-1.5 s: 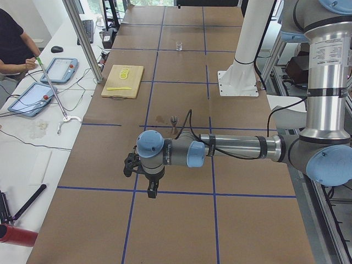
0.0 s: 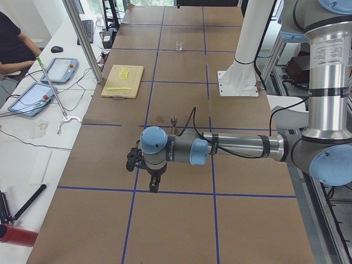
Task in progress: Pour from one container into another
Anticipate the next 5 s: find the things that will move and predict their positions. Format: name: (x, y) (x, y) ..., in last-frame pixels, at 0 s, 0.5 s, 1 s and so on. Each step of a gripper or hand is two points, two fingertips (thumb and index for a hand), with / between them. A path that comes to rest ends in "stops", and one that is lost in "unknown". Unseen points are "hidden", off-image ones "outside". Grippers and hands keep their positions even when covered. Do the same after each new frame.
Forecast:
person's right hand: (34, 60)/(36, 62) (43, 57)/(46, 57) (52, 54)/(57, 52) (57, 52)/(63, 49) stops
person's left hand: (37, 56)/(40, 57) (44, 53)/(48, 53) (51, 49)/(57, 49) (55, 47)/(61, 47) stops
robot's left gripper: (156, 189)/(161, 169) (154, 178)/(159, 159) (156, 151)/(160, 135) (156, 126)/(160, 111) (165, 118)/(169, 105) (170, 116)/(173, 104) (176, 119)/(177, 106) (178, 122)/(179, 109) (177, 126)/(178, 113) (177, 128)/(178, 116) (176, 132)/(177, 121)

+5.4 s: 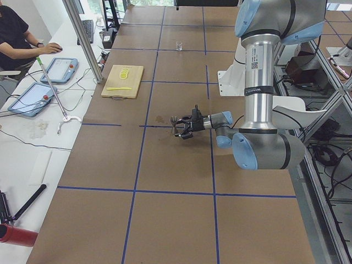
steel jigger: (174, 125) (174, 125) (174, 125) (174, 125) (174, 125) (174, 125) (173, 119) (173, 106) (174, 94) (173, 82) (173, 75)
person's right hand: (57, 51)/(62, 49) (53, 48)/(57, 48) (49, 45)/(52, 46) (45, 42)/(47, 45) (43, 47)/(45, 49) (41, 52)/(43, 54) (42, 46)/(45, 49) (42, 46)/(45, 48) (41, 50)/(44, 51) (41, 53)/(42, 55) (43, 53)/(45, 55)
person's left hand: (55, 47)/(61, 47) (50, 46)/(55, 46) (46, 44)/(50, 45) (41, 43)/(45, 44) (40, 46)/(44, 47) (40, 49)/(43, 51) (41, 47)/(44, 49) (40, 47)/(44, 49) (40, 48)/(42, 50) (40, 49)/(42, 52) (43, 49)/(46, 51)
robot's left gripper: (174, 135)/(175, 123) (171, 132)/(172, 121) (170, 131)/(171, 121) (169, 130)/(170, 123) (170, 129)/(170, 124) (170, 128)/(170, 126) (167, 121)/(168, 119) (167, 114)/(168, 112) (169, 95)/(170, 93) (170, 81)/(171, 80) (169, 76)/(171, 75)
robot's right gripper: (178, 11)/(177, 8) (178, 11)/(177, 8) (178, 11)/(177, 8) (178, 11)/(177, 8) (178, 11)/(177, 8) (178, 11)/(177, 8) (178, 11)/(176, 8) (177, 11)/(176, 7) (176, 11)/(175, 7) (176, 14)/(173, 10) (176, 20)/(172, 17)

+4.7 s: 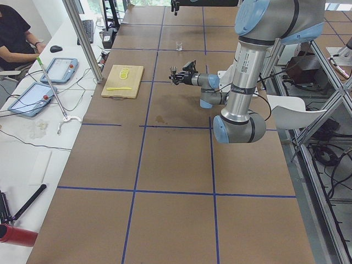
person's right hand: (40, 54)/(42, 56) (46, 52)/(49, 54) (51, 50)/(55, 52) (54, 48)/(59, 50) stops
person's left hand: (40, 50)/(42, 52) (46, 49)/(50, 50) (51, 47)/(57, 49) (54, 47)/(61, 48) stops
robot's right gripper: (176, 16)/(173, 12) (176, 27)/(173, 24) (181, 36)/(179, 33) (186, 42)/(184, 36) (186, 41)/(186, 36) (185, 43)/(185, 38) (185, 46)/(184, 41) (184, 49)/(183, 44) (180, 49)/(180, 43) stops

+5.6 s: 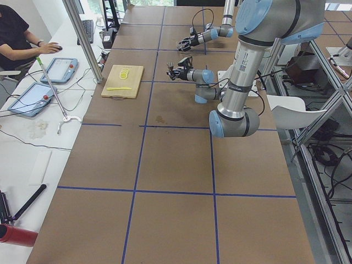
steel jigger: (171, 71) (171, 71) (171, 71) (171, 71) (171, 71) (172, 70) (173, 68) (176, 69) (179, 70) stops
person's right hand: (56, 47)/(61, 50) (46, 53)/(49, 56) (36, 60)/(37, 63) (34, 62)/(35, 64) stops
person's left hand: (55, 47)/(61, 47) (48, 48)/(52, 50) (41, 50)/(43, 53) (39, 51)/(41, 54) stops
robot's left gripper: (167, 74)/(169, 72) (167, 74)/(169, 72) (167, 74)/(169, 72) (167, 74)/(169, 72) (167, 73)/(169, 72) (168, 73)/(169, 72) (169, 71)/(171, 69) (174, 70)/(176, 68) (176, 71)/(178, 70) stops

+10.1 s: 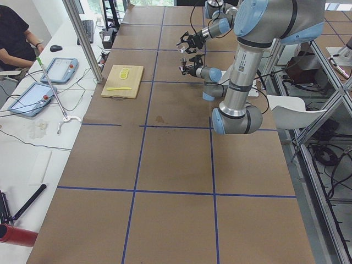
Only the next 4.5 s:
steel jigger: (184, 67) (183, 67) (183, 67) (183, 66) (183, 66) (183, 66) (181, 72) (178, 82) (176, 93) (176, 117)
small clear glass beaker: (181, 48) (181, 48) (181, 48) (181, 48) (180, 47) (179, 46) (180, 44) (181, 41) stops
robot's left gripper: (180, 69)/(182, 68) (180, 69)/(182, 68) (180, 69)/(182, 68) (180, 69)/(182, 68) (180, 68)/(182, 68) (180, 68)/(182, 67) (178, 68)/(180, 67) (175, 75)/(177, 74) (172, 97)/(173, 95) (173, 124)/(175, 122)
robot's right gripper: (181, 52)/(177, 46) (181, 52)/(177, 45) (181, 51)/(177, 45) (181, 51)/(177, 45) (180, 51)/(177, 45) (180, 51)/(177, 45) (179, 50)/(177, 43) (180, 44)/(178, 39) stops

